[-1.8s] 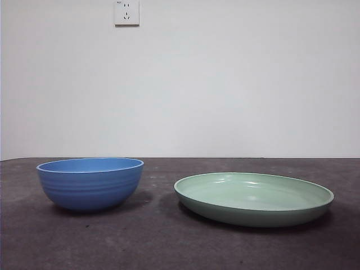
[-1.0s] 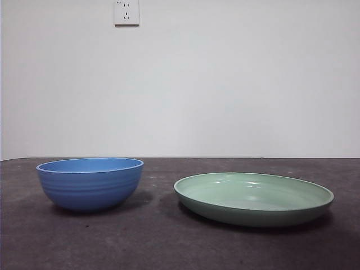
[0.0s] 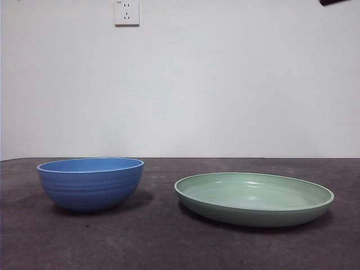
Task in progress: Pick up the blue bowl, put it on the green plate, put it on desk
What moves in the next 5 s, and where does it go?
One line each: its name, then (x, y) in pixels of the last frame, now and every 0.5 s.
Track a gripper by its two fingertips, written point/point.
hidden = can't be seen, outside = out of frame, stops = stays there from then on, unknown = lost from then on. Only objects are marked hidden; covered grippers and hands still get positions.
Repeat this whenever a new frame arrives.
blue bowl: (91, 184) (91, 184) (91, 184) (91, 184) (91, 184) (91, 184) (91, 184) (89, 184) (96, 156) (109, 121) (172, 109)
left gripper: outside outside (42, 10)/(39, 14) (28, 29)/(26, 33) (39, 58)/(12, 78) (68, 115)/(8, 152) (75, 156)/(17, 185) (58, 171)/(34, 187) (60, 148)/(48, 158) (74, 113)/(65, 119) (138, 105)/(132, 112)
right gripper: (320, 1)/(323, 5) (315, 1)/(318, 5) (319, 10)/(322, 14) (331, 28)/(333, 32) (332, 30)/(335, 34) (332, 32)/(336, 37) (332, 33)/(335, 37) (332, 33)/(335, 37) (339, 28)/(342, 32) (354, 24)/(357, 28) outside

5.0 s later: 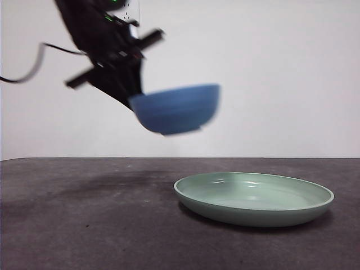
blue bowl: (175, 109) (229, 154) (248, 177) (247, 181) (247, 181) (247, 181) (247, 181) (247, 181) (247, 181) (244, 180) (217, 169)
green plate: (254, 200) (254, 200) (254, 200) (254, 200) (254, 200) (254, 200) (254, 200) (254, 200) (254, 200) (251, 199) (224, 188)
left gripper: (141, 105)/(134, 111) (190, 144)/(183, 149) (214, 162)/(199, 166) (220, 130)/(180, 141) (197, 59)/(147, 82) (169, 0)/(121, 30) outside outside outside outside outside
right gripper: outside outside outside outside outside outside outside (332, 108)/(359, 125) (302, 181)/(348, 195) (306, 196)/(326, 199) (282, 182)/(299, 181)

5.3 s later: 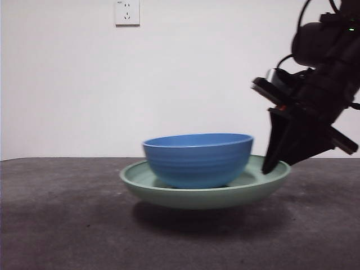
blue bowl: (198, 161) (153, 175) (150, 184) stops
green plate: (205, 181) (157, 195) (154, 204) stops
right gripper: (265, 173)/(280, 169) (223, 187)/(235, 185) (216, 192)/(234, 196) (241, 126)/(284, 142) outside outside outside outside outside outside outside

